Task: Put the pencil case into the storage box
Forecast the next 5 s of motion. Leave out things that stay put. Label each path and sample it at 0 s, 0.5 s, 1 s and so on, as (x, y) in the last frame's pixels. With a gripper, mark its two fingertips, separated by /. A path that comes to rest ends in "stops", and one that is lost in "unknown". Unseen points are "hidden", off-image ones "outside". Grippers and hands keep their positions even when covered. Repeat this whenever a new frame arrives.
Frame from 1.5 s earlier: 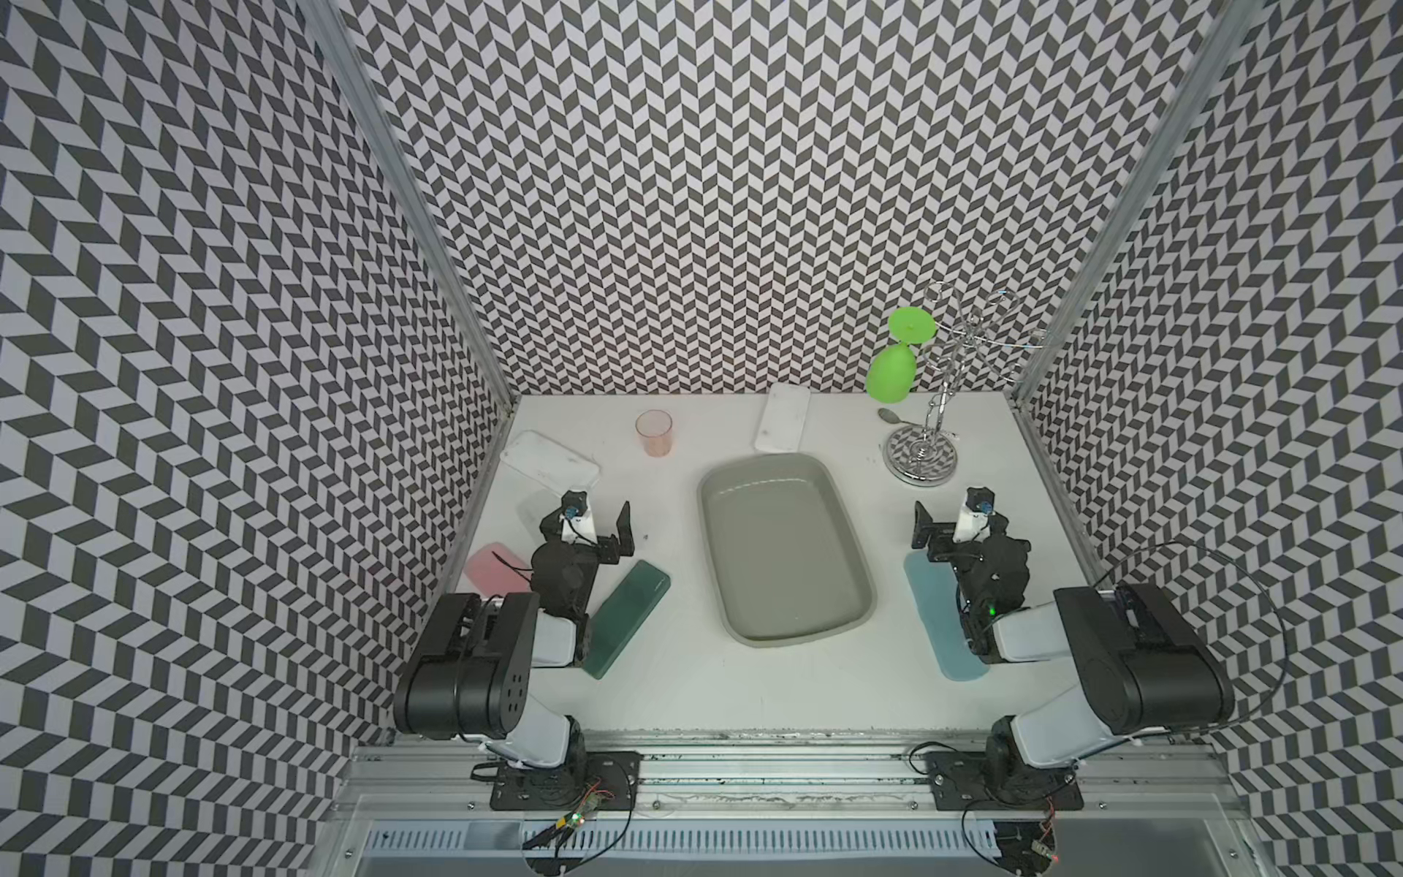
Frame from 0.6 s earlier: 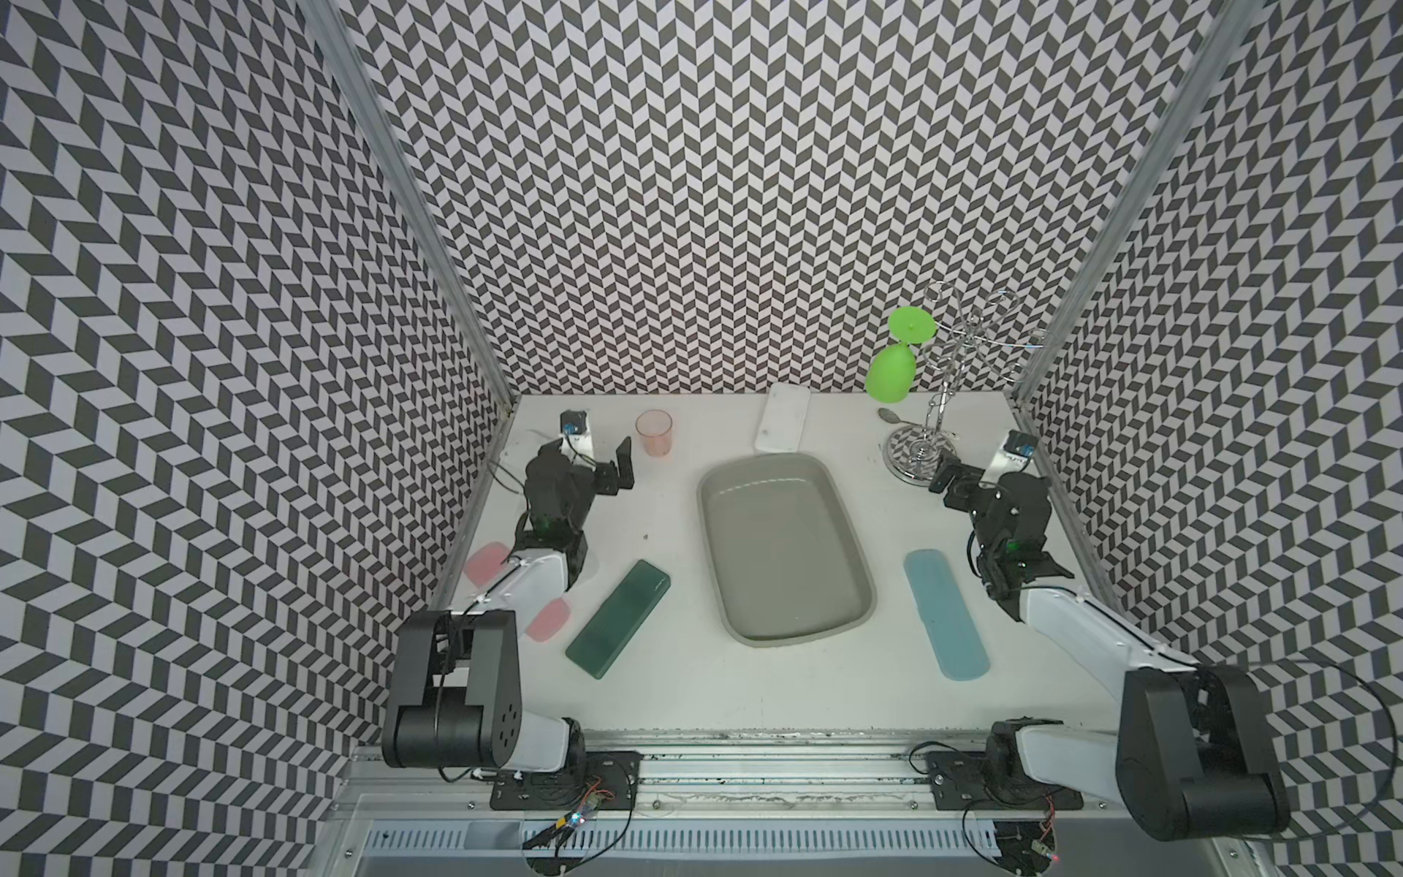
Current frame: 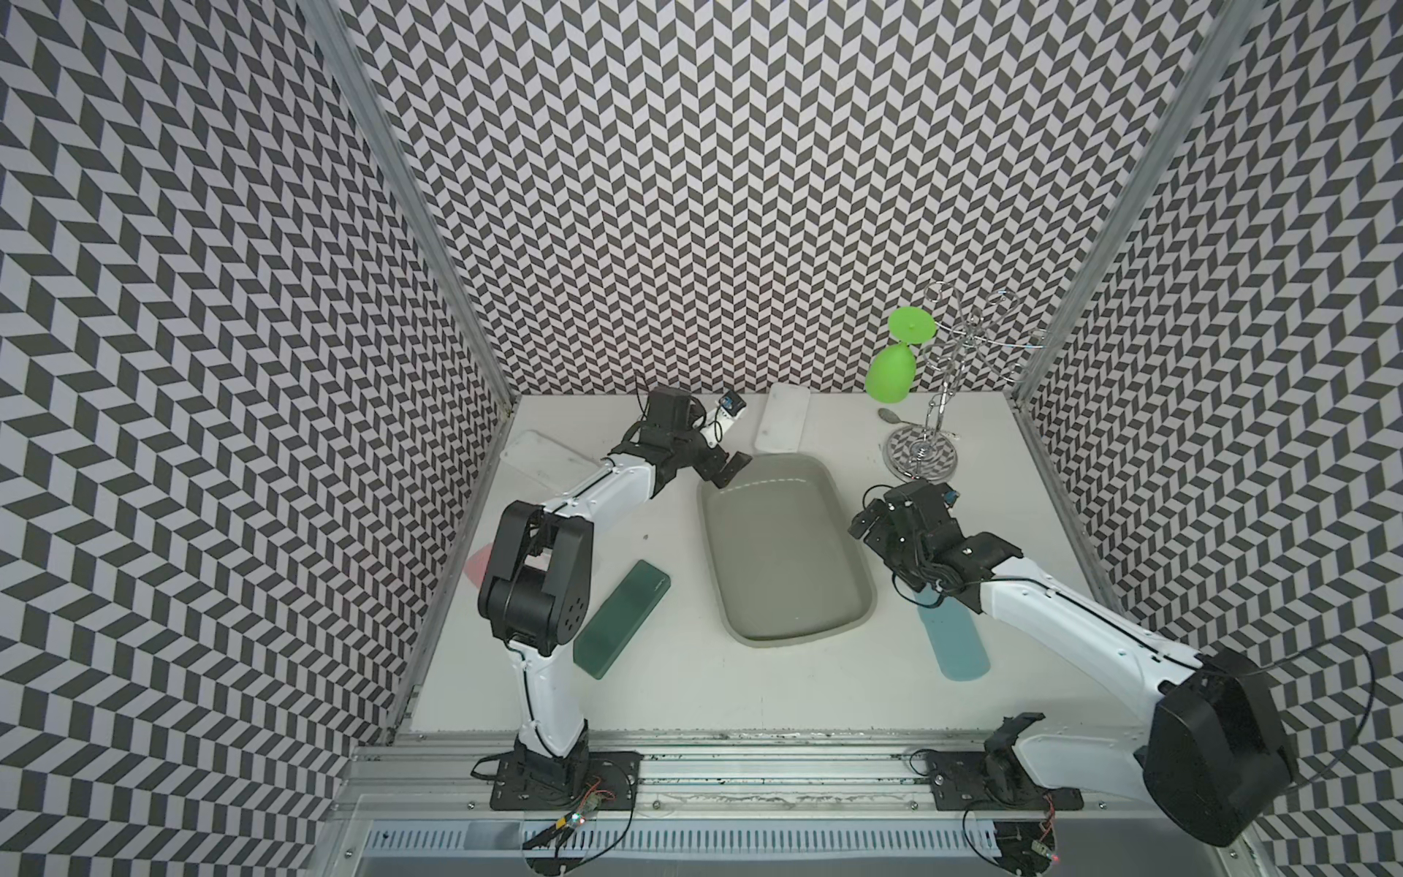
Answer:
robot's left gripper: (717, 422)/(749, 458) (732, 452)/(755, 484) (730, 460)/(744, 476) (719, 471)/(727, 477) (705, 497)/(714, 501) (694, 543)/(705, 546) (694, 571)/(714, 574) (690, 573)/(738, 581) (682, 594)/(732, 601) (690, 562)/(743, 570) (689, 528)/(743, 539)
robot's right gripper: (857, 518)/(899, 556) (819, 565)/(857, 608) (818, 557)/(860, 597) (837, 535)/(886, 566) (849, 530)/(898, 551) (833, 490)/(881, 497) (819, 482)/(864, 479) (824, 478)/(869, 478) (846, 473)/(890, 478) (855, 488)/(900, 495) (873, 528)/(921, 540)

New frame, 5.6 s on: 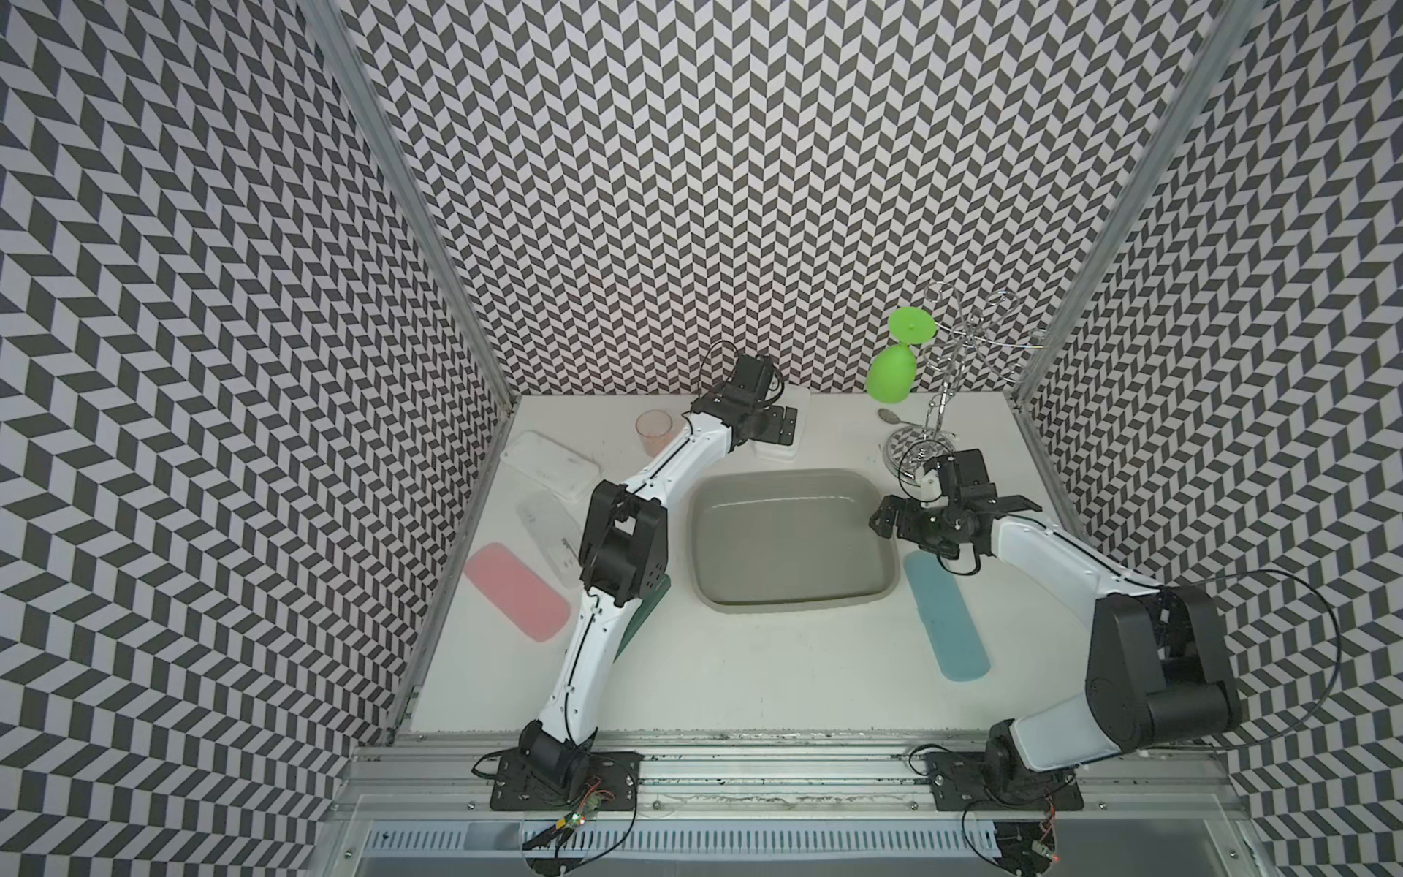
white pencil case: (783, 419) (783, 419) (783, 419) (782, 421) (780, 424) (771, 421) (754, 410) (747, 417) (761, 492) (728, 548) (742, 530)
robot's left gripper: (745, 417)/(791, 424) (753, 428)/(797, 434) (766, 419)/(810, 429) (758, 429)/(801, 439) (757, 438)/(795, 448) (737, 438)/(776, 448) (701, 440)/(741, 450) (704, 424)/(749, 433) (723, 538)/(777, 544) (699, 588)/(751, 585) (711, 565)/(762, 562)

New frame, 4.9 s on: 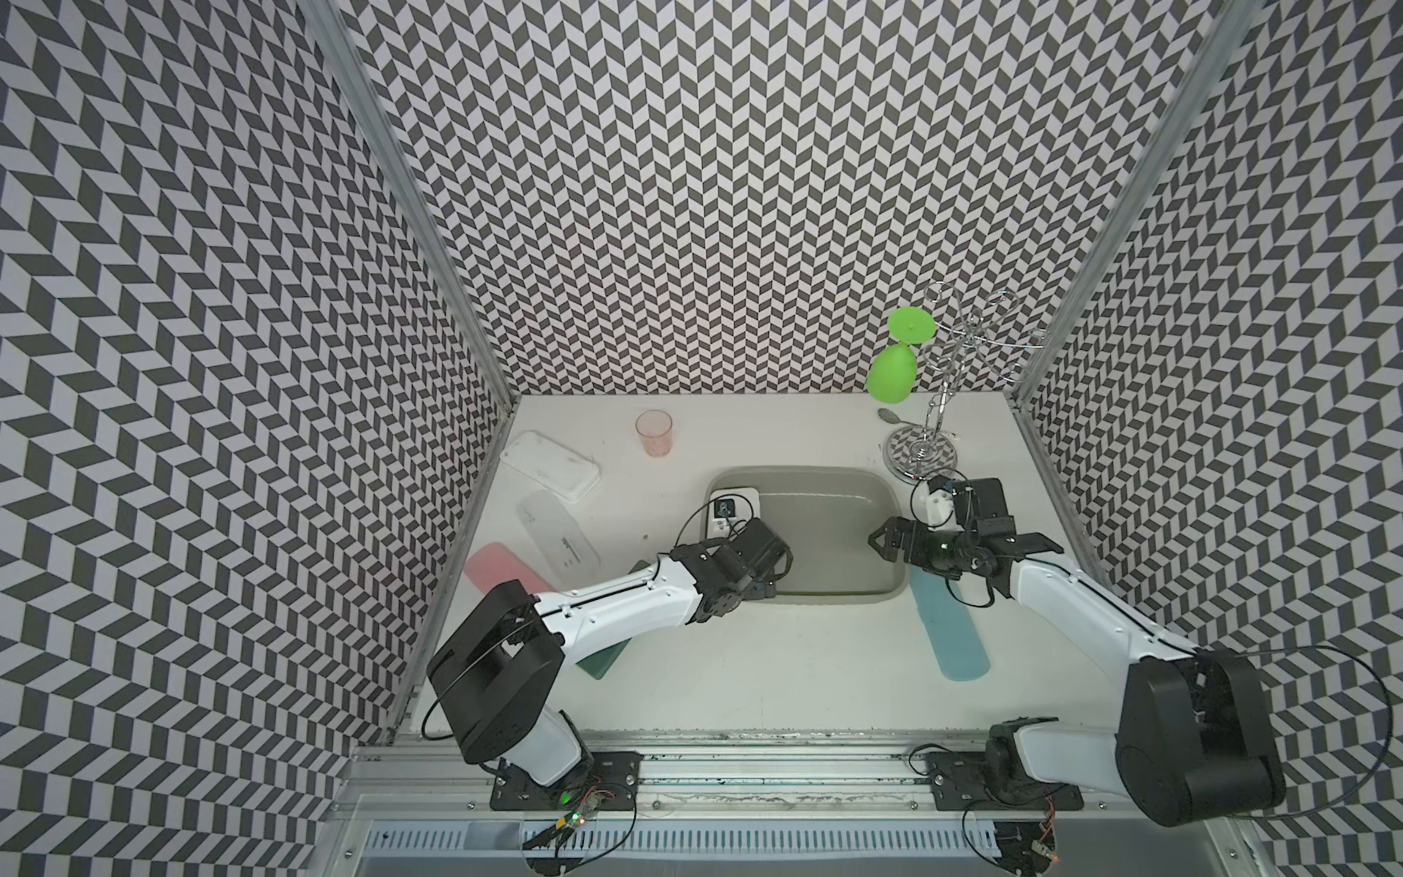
white pencil case: (737, 537) (758, 511) (750, 537) stops
light blue pencil case: (945, 614) (945, 614) (945, 614) (945, 614) (945, 614) (945, 614) (947, 614) (937, 613) (944, 597) (936, 489) (873, 509)
robot's left gripper: (709, 571)/(760, 568) (733, 540)/(784, 540) (721, 558)/(775, 559) (718, 534)/(775, 536) (673, 514)/(732, 518) (666, 525)/(723, 532) (641, 527)/(700, 532) (631, 524)/(689, 531) (632, 526)/(690, 534) (628, 528)/(687, 534) (616, 527)/(676, 528)
robot's right gripper: (871, 540)/(915, 554) (873, 542)/(918, 556) (873, 543)/(918, 555) (880, 530)/(927, 543) (911, 572)/(967, 589) (911, 604)/(970, 622) (913, 614)/(973, 630) (909, 618)/(961, 632) (918, 603)/(965, 616) (910, 492)/(958, 504) (806, 521)/(848, 518)

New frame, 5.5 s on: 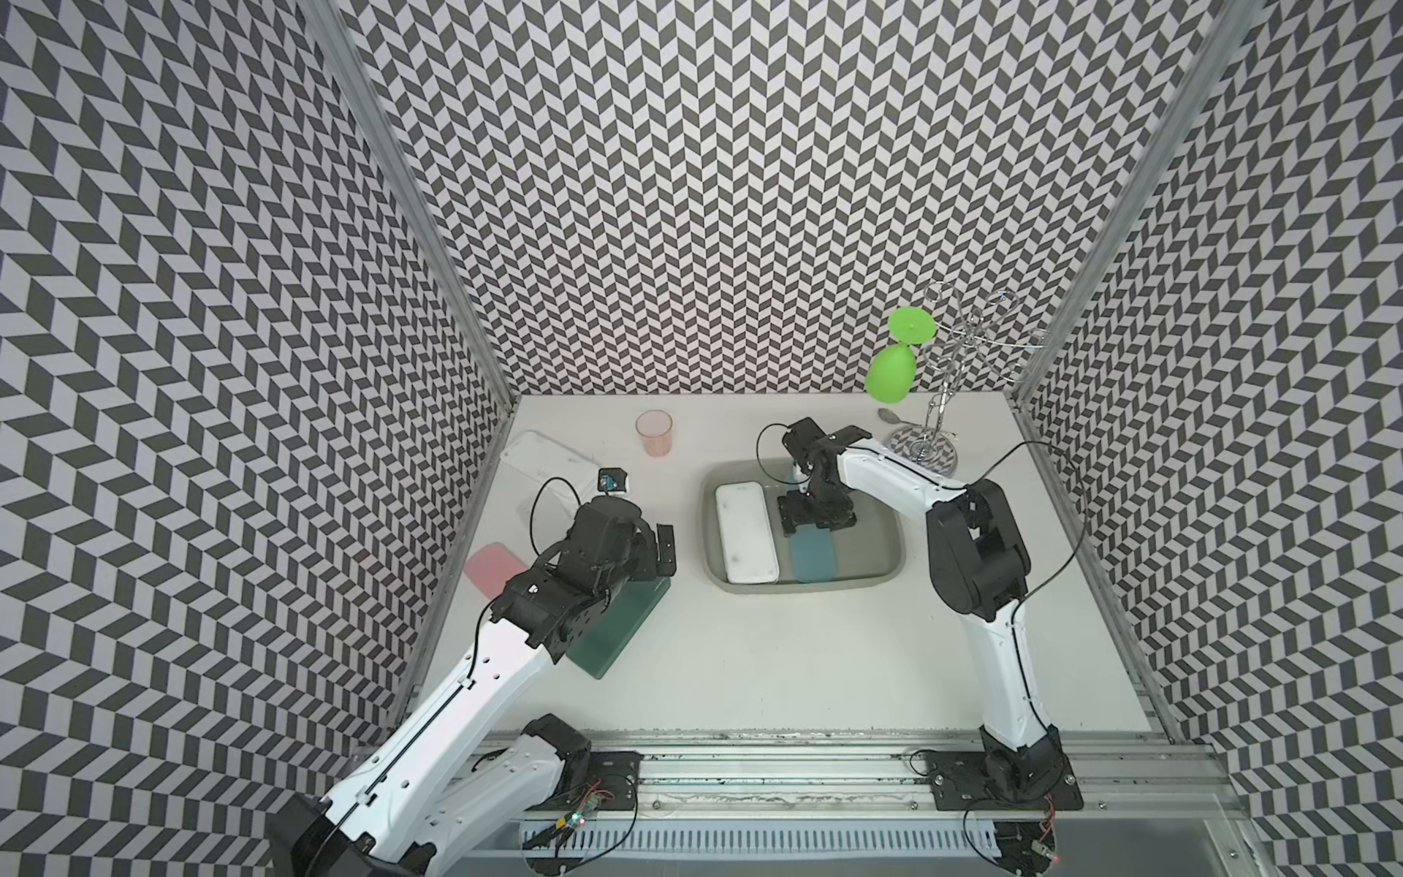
dark green pencil case: (618, 618) (618, 618) (618, 618) (618, 618) (618, 618) (618, 618) (619, 615) (620, 605) (625, 566) (640, 555) (640, 559)
translucent pencil case: (557, 537) (557, 537) (557, 537) (557, 537) (557, 537) (557, 537) (557, 537) (557, 537) (550, 520) (541, 509) (541, 509)
robot's left gripper: (607, 533)/(668, 532) (607, 535)/(668, 533) (598, 538)/(657, 527) (610, 622)/(640, 566) (623, 634)/(623, 573) (628, 651)/(621, 593) (644, 635)/(636, 580) (647, 619)/(636, 575) (639, 585)/(657, 548) (641, 578)/(670, 560) (629, 589)/(681, 576)
robot's right gripper: (786, 532)/(829, 528) (755, 522)/(801, 522) (776, 501)/(824, 500) (778, 523)/(825, 523) (777, 526)/(823, 525) (781, 533)/(827, 531) (788, 551)/(834, 545) (791, 552)/(837, 545) (798, 552)/(845, 546) stops

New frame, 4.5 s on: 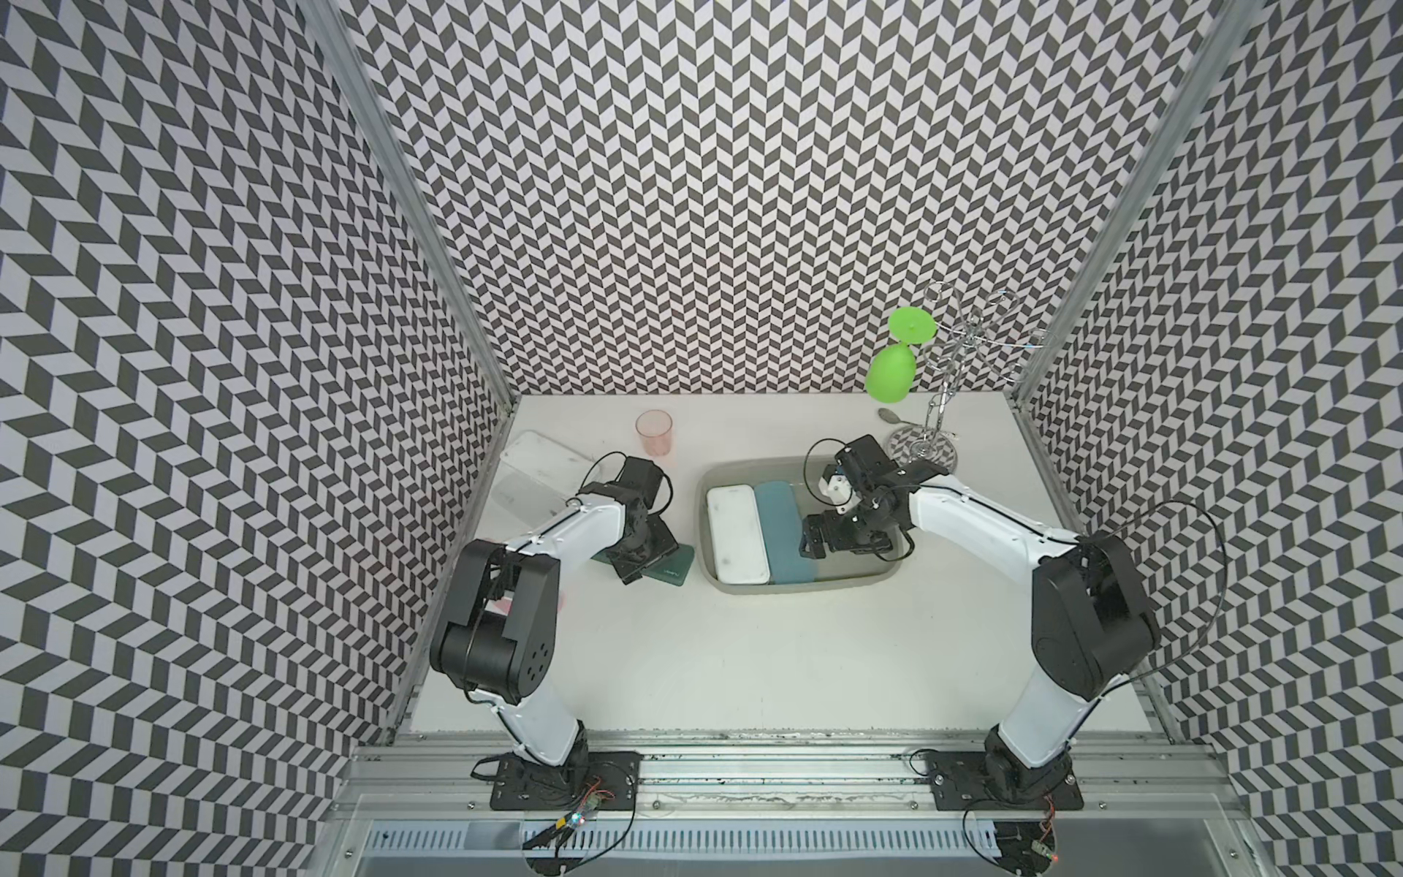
dark green pencil case: (640, 555) (640, 559) (642, 559) (642, 559) (642, 563) (644, 569) (663, 506) (754, 493) (808, 509) (822, 525) (824, 528)
robot's left gripper: (641, 578)/(670, 560) (629, 589)/(681, 576) (640, 574)/(674, 528) (642, 584)/(663, 535) (642, 592)/(664, 546) (641, 590)/(670, 564) (629, 524)/(667, 514) (743, 495)/(781, 492) (809, 526)/(847, 515) (802, 542)/(850, 529) (782, 487)/(836, 474)
robot's right gripper: (803, 552)/(850, 548) (803, 551)/(850, 548) (802, 551)/(850, 548) (804, 556)/(852, 552) (806, 557)/(854, 553) (812, 554)/(860, 553) (826, 540)/(874, 546) (872, 526)/(920, 539) (889, 546)/(938, 560) (891, 544)/(939, 558) (882, 505)/(927, 516)

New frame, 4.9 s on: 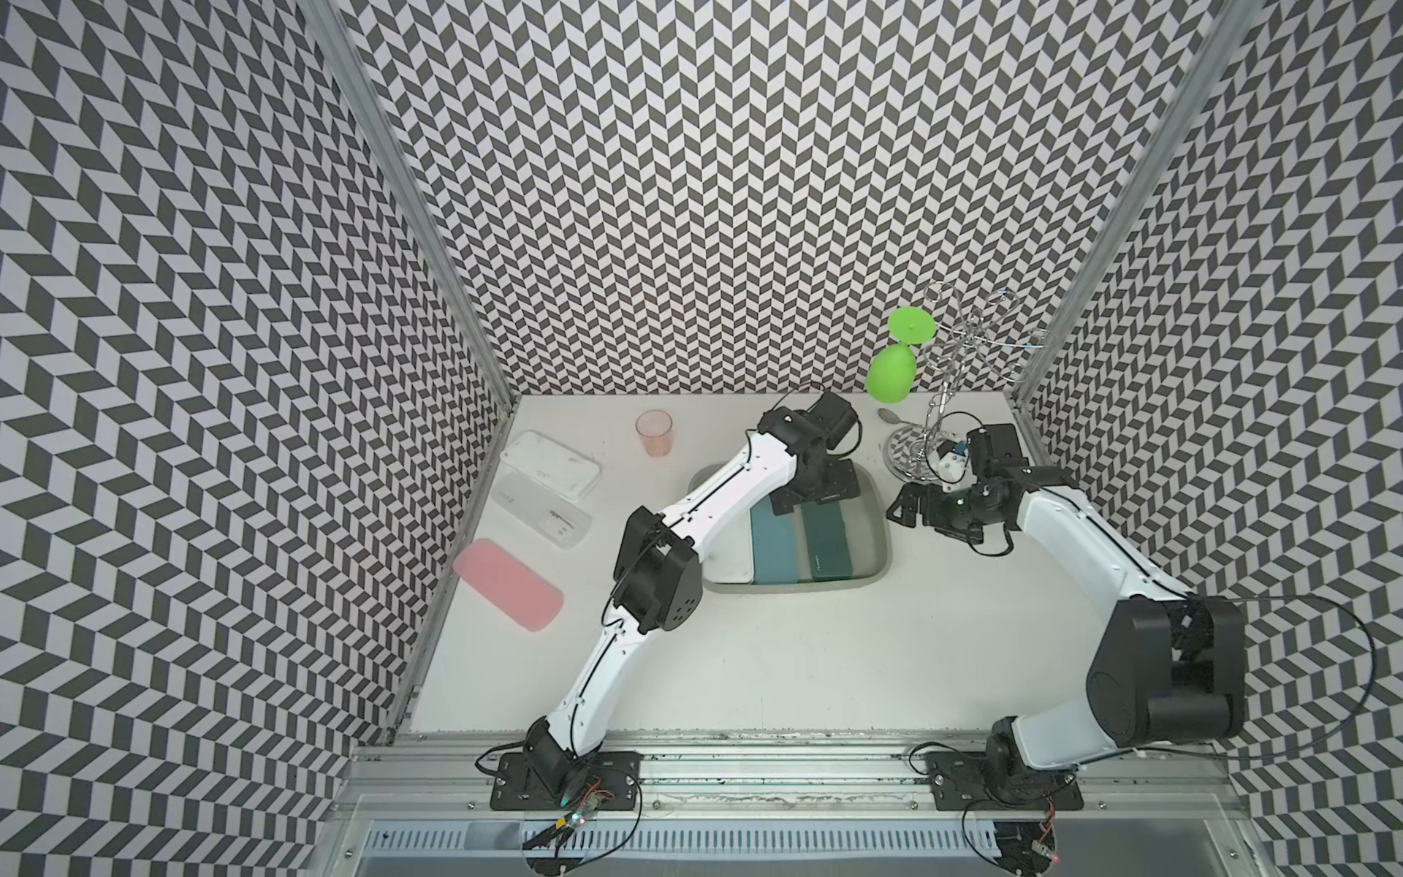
grey storage box: (789, 524) (789, 524) (789, 524) (789, 524) (782, 525) (789, 525) (822, 523) stops
white pencil case: (726, 533) (726, 533) (726, 533) (726, 533) (720, 533) (727, 531) (759, 525) stops
light blue pencil case: (774, 531) (774, 531) (774, 531) (774, 531) (767, 532) (773, 532) (805, 529) stops
dark green pencil case: (824, 528) (824, 528) (824, 528) (819, 528) (808, 532) (813, 535) (844, 533) stops
robot's left gripper: (794, 506)/(846, 493) (616, 476)/(667, 450) (515, 554)/(564, 515) (518, 560)/(567, 522) (523, 563)/(572, 524) (525, 565)/(573, 527) (525, 567)/(573, 529) (496, 598)/(540, 553) (492, 608)/(535, 564) (502, 623)/(544, 580) (500, 622)/(538, 587)
robot's right gripper: (888, 515)/(935, 528) (832, 508)/(862, 513) (842, 516)/(848, 517) (840, 517)/(844, 518) (819, 525)/(823, 526) (839, 517)/(845, 518) (886, 519)/(891, 520) (870, 499)/(904, 505) (867, 503)/(908, 511) (857, 506)/(898, 514) (850, 510)/(891, 518)

